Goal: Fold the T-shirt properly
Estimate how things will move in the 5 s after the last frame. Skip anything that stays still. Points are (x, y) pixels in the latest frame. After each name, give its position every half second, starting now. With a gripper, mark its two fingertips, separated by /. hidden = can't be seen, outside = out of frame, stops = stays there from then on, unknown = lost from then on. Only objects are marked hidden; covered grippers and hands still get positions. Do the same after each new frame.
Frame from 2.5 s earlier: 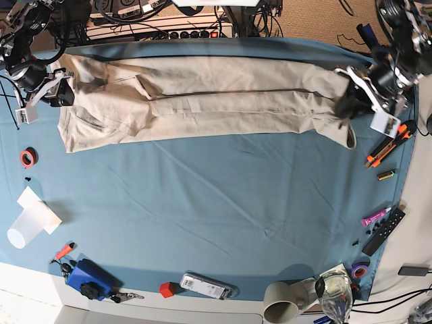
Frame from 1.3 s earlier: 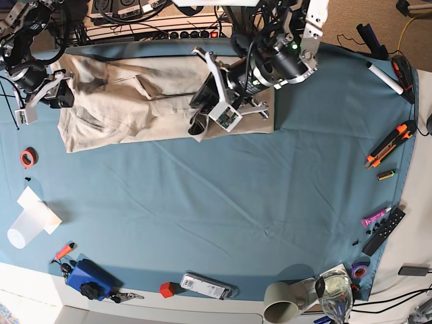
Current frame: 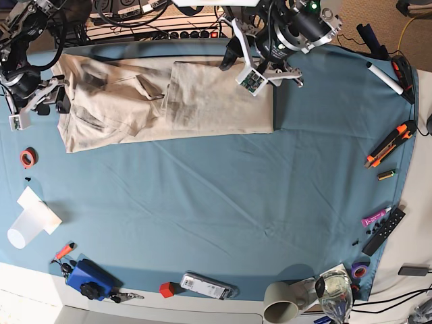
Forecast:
beige T-shirt: (165, 99) (165, 99) (165, 99) (168, 100) (160, 100) (136, 101) (139, 103) (149, 101) (170, 99) stops
robot's left gripper: (238, 83)/(221, 70) (238, 81)/(221, 68) (237, 83)/(220, 69) (237, 83)/(220, 70) (237, 83)/(220, 70) (237, 83)/(220, 70) (250, 88)/(232, 77) (299, 105)/(284, 101) (351, 112)/(337, 111) (351, 107)/(337, 107) (350, 105)/(336, 104)
robot's right gripper: (69, 103)/(52, 106) (72, 99)/(57, 97) (82, 98)/(68, 96) (94, 101)/(85, 100) (95, 103)/(93, 103) (43, 116)/(42, 116) (77, 127)/(76, 127) (108, 117)/(107, 118) (172, 103)/(170, 104) (202, 95)/(196, 102) (211, 104)/(206, 112)

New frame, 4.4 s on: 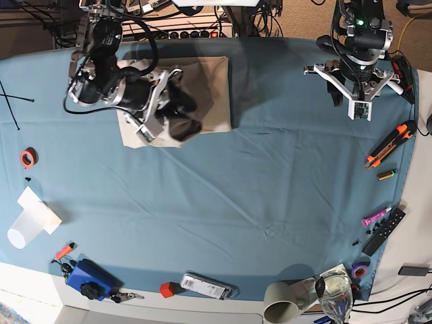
beige T-shirt: (172, 99) (171, 99) (172, 98) (173, 97) (171, 97) (172, 97) (175, 96) (182, 94) (185, 93) stops
robot's left gripper: (351, 108)/(336, 107) (350, 106)/(336, 105) (350, 95)/(336, 94) (350, 95)/(337, 94) (351, 98)/(337, 97) (351, 98)/(337, 97) (347, 100)/(333, 99) (347, 100)/(333, 99) (348, 100)/(334, 99) (349, 100)/(335, 99) (351, 71)/(350, 71)
robot's right gripper: (194, 100)/(190, 103) (215, 100)/(210, 108) (129, 130)/(120, 135) (149, 100)/(141, 105) (207, 76)/(201, 83) (165, 107)/(157, 114) (169, 78)/(163, 81) (206, 78)/(201, 84) (205, 111)/(199, 117) (205, 104)/(199, 110) (163, 85)/(160, 87)

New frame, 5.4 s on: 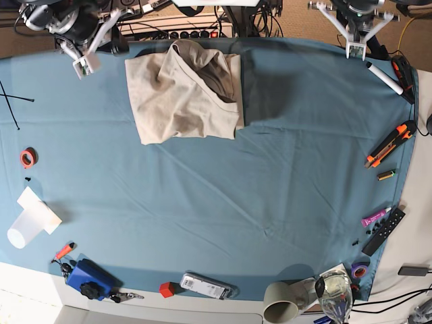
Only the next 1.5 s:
robot's left gripper: (349, 33)/(349, 33) outside outside outside
robot's right gripper: (126, 44)/(126, 44) outside outside outside

